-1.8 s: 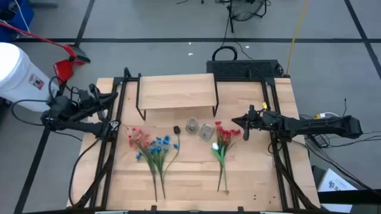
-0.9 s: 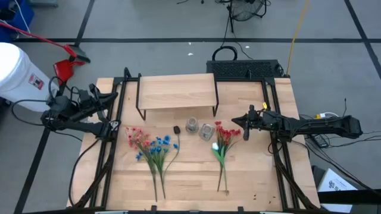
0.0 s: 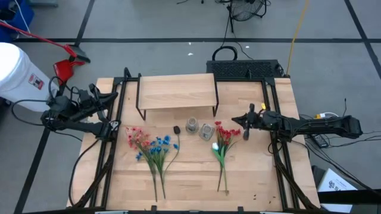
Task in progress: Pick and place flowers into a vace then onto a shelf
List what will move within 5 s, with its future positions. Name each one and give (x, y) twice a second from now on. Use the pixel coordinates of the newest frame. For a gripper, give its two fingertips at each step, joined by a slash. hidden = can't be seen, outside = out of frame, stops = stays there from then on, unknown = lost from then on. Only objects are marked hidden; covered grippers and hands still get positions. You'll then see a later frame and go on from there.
robot's right gripper: (232, 118)/(232, 118) (233, 111)/(233, 111) (240, 99)/(240, 99) (258, 81)/(258, 81) (227, 79)/(227, 79) (219, 111)/(219, 111) (223, 140)/(223, 140) (226, 163)/(227, 163) (224, 170)/(228, 169) (223, 173)/(228, 171) (223, 169)/(227, 169)

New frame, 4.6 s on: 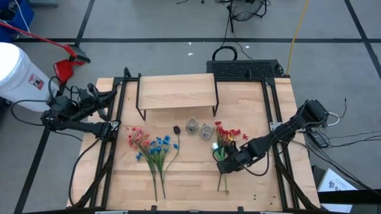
white tulip: (221, 160) (221, 160) (221, 160) (221, 161) (221, 161) (221, 162) (218, 153) (217, 137) (215, 121) (212, 105) (210, 105)
robot's right gripper: (224, 172)/(229, 171) (222, 169)/(227, 168) (222, 169)/(226, 168) (223, 173)/(227, 172) (226, 172)/(228, 171) (227, 171)/(227, 171) (222, 165)/(222, 165) (219, 152)/(219, 152) (213, 120)/(213, 120) (211, 108)/(211, 108) (206, 112)/(206, 112)

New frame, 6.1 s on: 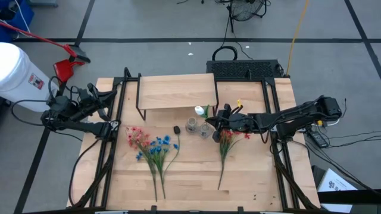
red flower bunch: (227, 144) (227, 144) (227, 144) (227, 144) (227, 144) (227, 144) (227, 144) (226, 143) (224, 141) (221, 131) (221, 115)
robot's right gripper: (205, 120)/(206, 119) (206, 121)/(207, 120) (204, 121)/(206, 116) (211, 125)/(213, 120) (221, 149)/(223, 148) (222, 165)/(225, 165) (220, 165)/(224, 165) (221, 163)/(224, 163) (224, 162)/(224, 162) (220, 154)/(220, 154) (218, 138)/(218, 138)

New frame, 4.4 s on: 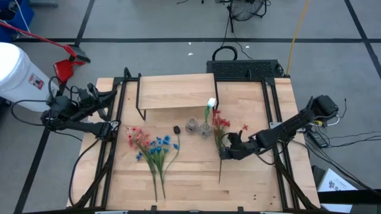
red flower bunch: (221, 134) (220, 118) (224, 102) (223, 93) (220, 94) (217, 97) (213, 102) (209, 106) (207, 107) stops
robot's left gripper: (118, 91)/(118, 92) (118, 91)/(118, 92) (118, 91)/(118, 92) (118, 91)/(118, 92) (118, 91)/(118, 92) (118, 91)/(118, 92) (118, 91)/(118, 92) (118, 92)/(118, 92) (118, 92)/(118, 92) (118, 92)/(118, 92) (109, 85)/(109, 85)
robot's right gripper: (220, 155)/(220, 155) (218, 141)/(218, 141) (218, 123)/(218, 123) (215, 107)/(215, 107) (213, 110)/(213, 110) (212, 114)/(212, 114) (207, 121)/(207, 121) (207, 126)/(208, 125) (205, 126)/(209, 120) (217, 109)/(222, 104) (222, 99)/(227, 95)

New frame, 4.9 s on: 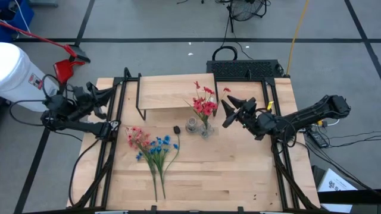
robot's left gripper: (114, 88)/(115, 89) (90, 69)/(90, 69) (143, 89)/(143, 89) (174, 121)/(174, 122) (175, 153)/(177, 154) (177, 164)/(182, 166) (172, 160)/(177, 162) (172, 161)/(177, 164) (176, 157)/(176, 157) (178, 156)/(179, 156) (174, 155)/(180, 157)
robot's right gripper: (222, 100)/(227, 96) (222, 99)/(227, 95) (226, 98)/(232, 93) (229, 99)/(235, 94) (234, 99)/(240, 93) stops

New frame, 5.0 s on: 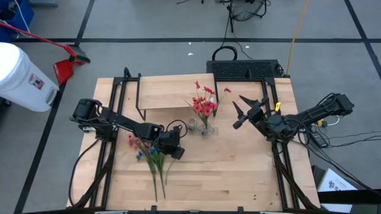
black tulip: (176, 147) (177, 149) (178, 150) (177, 125) (163, 83) (173, 82) (178, 84) (183, 88) (188, 96) (185, 104) (178, 107)
robot's left gripper: (174, 155)/(180, 157) (177, 160)/(182, 163) (179, 162)/(180, 162) (182, 139)/(182, 139) (175, 98)/(176, 98) (181, 96)/(182, 97) (188, 102)/(188, 103) (190, 105)/(191, 106) (192, 109)/(193, 111) (191, 107)/(194, 112) (182, 126)/(184, 130)

